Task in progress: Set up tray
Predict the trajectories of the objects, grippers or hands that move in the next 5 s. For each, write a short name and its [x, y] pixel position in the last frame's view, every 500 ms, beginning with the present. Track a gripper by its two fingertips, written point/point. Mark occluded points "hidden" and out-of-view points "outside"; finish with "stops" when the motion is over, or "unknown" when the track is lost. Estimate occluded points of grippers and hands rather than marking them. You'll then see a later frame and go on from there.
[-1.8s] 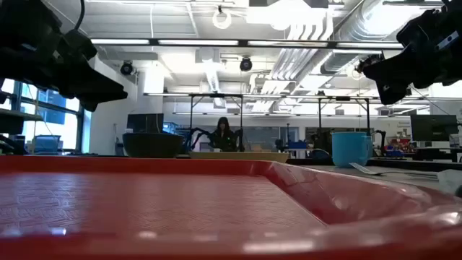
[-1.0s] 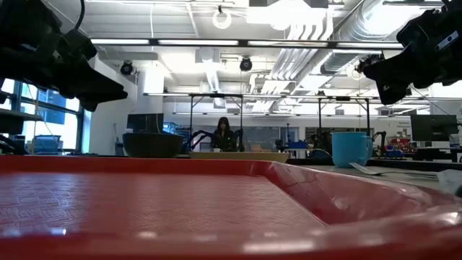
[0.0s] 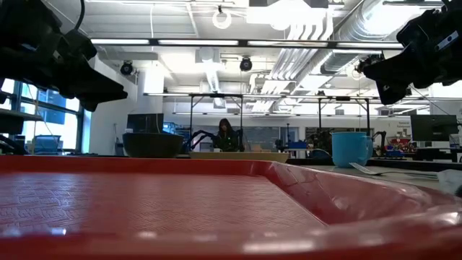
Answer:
robot's left gripper: [126, 96]/[121, 88] [126, 95]/[120, 88] [130, 90]/[128, 83] [131, 35]/[126, 21] [132, 26]/[127, 13] [141, 24]/[136, 12] [140, 23]/[133, 10] [140, 25]/[133, 13] [140, 28]/[133, 16] stops
robot's right gripper: [362, 73]/[362, 73] [361, 74]/[361, 74] [358, 74]/[358, 74] [352, 54]/[352, 54] [318, 55]/[318, 56] [265, 88]/[269, 90] [235, 126]/[238, 124] [240, 148]/[242, 145] [241, 157]/[243, 154] [234, 145]/[237, 143] [234, 151]/[236, 149]

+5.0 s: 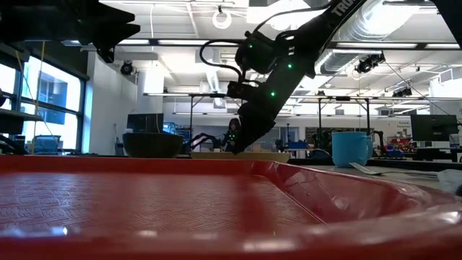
beige plate: [239, 157] [233, 141] [226, 126] [196, 112] [131, 98] [83, 99] [73, 119] [80, 140] [88, 141] [69, 120] [56, 123]
robot's left gripper: [140, 29]/[133, 17] [140, 30]/[133, 18] [139, 30]/[133, 19] [122, 26]/[116, 14] [123, 21]/[118, 9] [124, 19]/[117, 7] [118, 35]/[111, 22] [114, 40]/[106, 26] [110, 42]/[102, 28] [115, 31]/[106, 16] [115, 26]/[106, 12]
robot's right gripper: [234, 151]/[236, 149] [236, 157]/[239, 154] [233, 130]/[233, 130] [218, 63]/[218, 63] [172, 16]/[172, 16] [29, 92]/[29, 92] outside outside outside outside outside

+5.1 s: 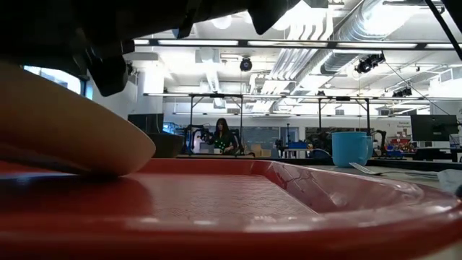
beige plate: [55, 127] [56, 146] [51, 154] [51, 157] [51, 161] stops
robot's left gripper: [115, 27]/[106, 12] [113, 30]/[103, 15] [112, 31]/[102, 16] [117, 52]/[112, 42] [120, 52]/[116, 42] [128, 59]/[127, 51] [152, 70]/[153, 64] [155, 99]/[159, 99] [153, 123]/[154, 123] [149, 139]/[149, 141] [149, 146]/[149, 146]
robot's right gripper: outside outside [82, 56]/[108, 66] [198, 96]/[212, 100] [217, 95]/[231, 100] [240, 122]/[245, 120] [256, 125]/[255, 116] [269, 93]/[264, 96] [312, 50]/[304, 63] [296, 16]/[294, 31] [302, 25]/[300, 37]

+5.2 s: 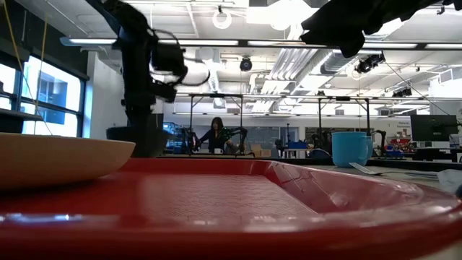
dark green bowl: [138, 143] [112, 104] [45, 78] [33, 103] [20, 106] stops
robot's left gripper: [142, 138]/[142, 139] [104, 87]/[103, 86] outside outside outside outside outside outside outside [114, 19]/[107, 17] [108, 110]/[107, 110]
robot's right gripper: [301, 25]/[299, 38] [301, 25]/[299, 36] [295, 17]/[295, 28] [310, 18]/[307, 34] [312, 16]/[309, 32] [312, 16]/[310, 32] [305, 19]/[302, 36] [303, 7]/[299, 25] [294, 9]/[292, 26] [213, 27]/[216, 41] [257, 1]/[257, 15]

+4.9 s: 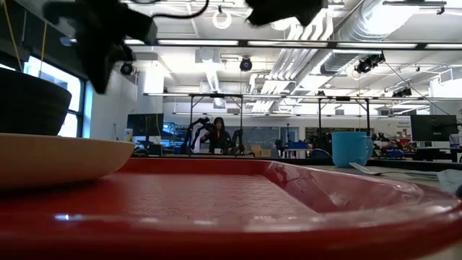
beige plate: [51, 161] [51, 161] [51, 161] [48, 161] [44, 161] [41, 162] stops
dark green bowl: [21, 108] [21, 108] [21, 108] [18, 106] [14, 105] [11, 104] [7, 103] stops
robot's left gripper: [104, 96]/[103, 95] [101, 143]/[99, 143] [90, 150]/[87, 150] [81, 151]/[76, 150] [64, 150]/[56, 148] [64, 151]/[53, 148] [118, 113]/[108, 111] [163, 49]/[159, 45] [168, 20]/[166, 17] outside outside
robot's right gripper: [247, 5]/[247, 22] [272, 3]/[271, 15] [272, 4]/[272, 17] [272, 7]/[272, 18] [272, 7]/[272, 18] [272, 7]/[272, 18] [276, 15]/[276, 24] [314, 64]/[317, 68] [424, 119]/[418, 131] outside outside

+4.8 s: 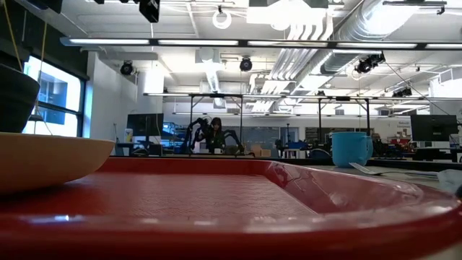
grey cloth napkin: [453, 182] [453, 182] [453, 182] [453, 182] [446, 169] [427, 135] [408, 102] [343, 64] [275, 73] [245, 124] [225, 153]
robot's right gripper: outside outside outside outside outside outside outside outside outside outside [197, 42]/[197, 42]

